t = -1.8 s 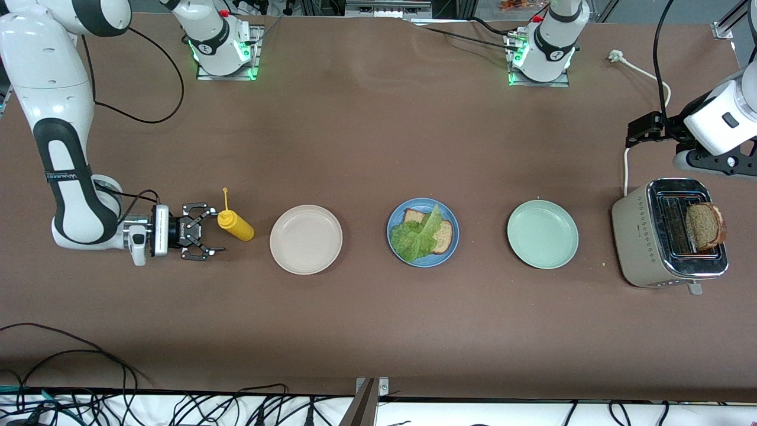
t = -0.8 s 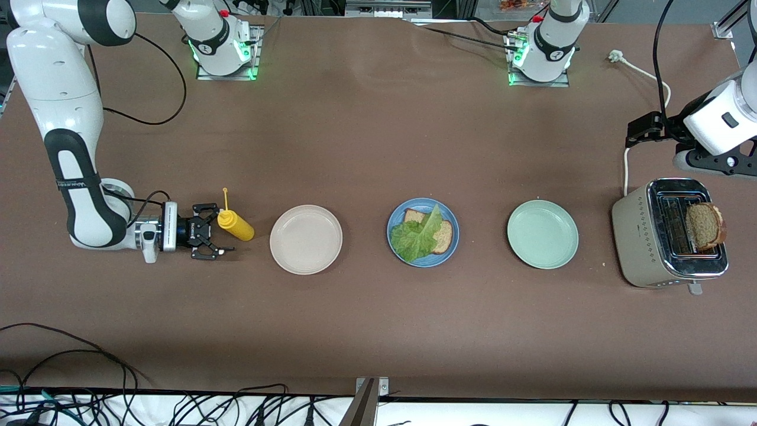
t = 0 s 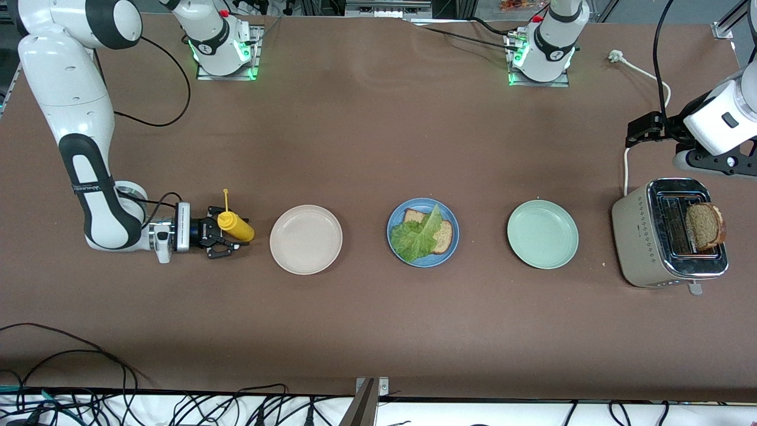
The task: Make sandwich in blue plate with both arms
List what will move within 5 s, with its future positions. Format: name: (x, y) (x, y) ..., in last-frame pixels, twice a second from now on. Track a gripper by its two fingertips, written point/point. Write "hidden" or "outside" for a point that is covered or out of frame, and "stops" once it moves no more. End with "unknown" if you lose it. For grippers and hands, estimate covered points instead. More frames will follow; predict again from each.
yellow mustard bottle: (235, 226) (250, 238) (263, 245) (304, 234) (331, 226) (343, 211) (357, 211) (358, 214) (360, 214) (360, 214) (333, 221)
robot's right gripper: (247, 243)/(247, 220) (260, 250)/(260, 238) (264, 247)/(265, 239) (289, 232)/(291, 225) (301, 223)/(304, 216) (324, 211)/(326, 204) (335, 212)/(336, 206) (335, 216)/(336, 210) (336, 217)/(337, 211) (337, 217)/(338, 211) (322, 224)/(325, 217)

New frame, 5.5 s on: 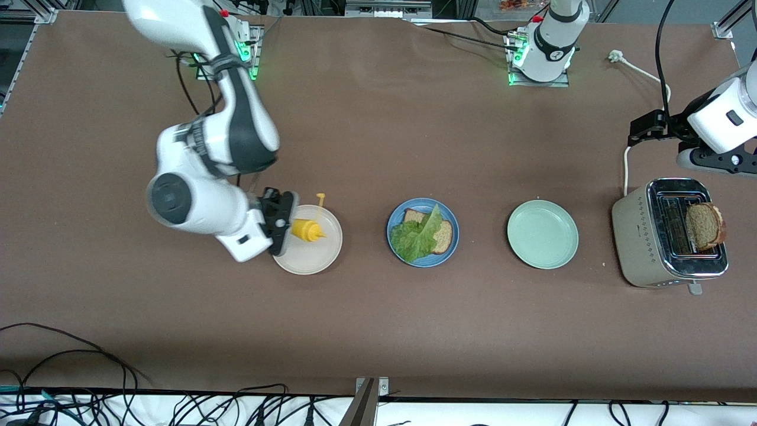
yellow mustard bottle: (304, 230) (241, 231) (242, 237) (243, 243) (244, 245) (241, 242) stops
toasted bread slice: (705, 226) (705, 226) (705, 226) (705, 226) (705, 226) (705, 226) (705, 226) (705, 225) (709, 221) (685, 212) (599, 207)
robot's left gripper: (631, 141)/(678, 148) (638, 142)/(686, 148) (649, 144)/(697, 149) (688, 171)/(732, 178) (704, 195)/(747, 200) (697, 210)/(736, 215) (692, 217)/(726, 221) (698, 226)/(710, 227) (714, 220)/(720, 220) (722, 203)/(726, 204) (633, 198)/(637, 200)
robot's right gripper: (279, 227)/(282, 219) (239, 231)/(239, 222) (246, 242)/(245, 235) (250, 246)/(249, 239) (255, 249)/(254, 242) (254, 255)/(252, 238) (231, 264)/(227, 233) (194, 261)/(190, 228) (160, 249)/(166, 212) (148, 221)/(173, 190) (128, 180)/(170, 165)

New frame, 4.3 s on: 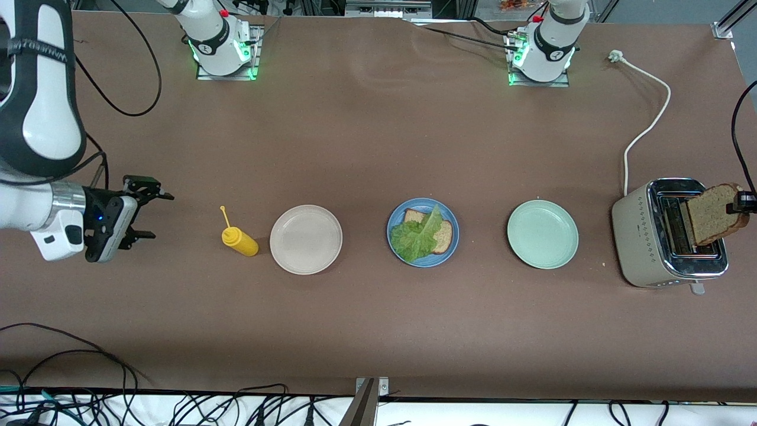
toasted bread slice: (716, 214) (630, 209) (544, 204) (467, 202) (434, 213) (420, 221) (421, 226) stops
robot's left gripper: (729, 209)/(733, 209) (667, 201)/(672, 203) (564, 193)/(567, 196) (470, 198)/(472, 200) (438, 214)/(440, 216) (434, 220)/(436, 222) (428, 226)/(438, 232) (458, 237)/(474, 252) (497, 227)/(517, 249) (548, 212)/(577, 237) (581, 165)/(624, 185)
robot's right gripper: (153, 234)/(170, 199) (142, 194)/(179, 175) (111, 172)/(156, 158) (79, 184)/(124, 173) (72, 174)/(119, 168) (75, 167)/(121, 163) (77, 167)/(124, 164) (72, 168)/(119, 166) (63, 167)/(110, 166) stops

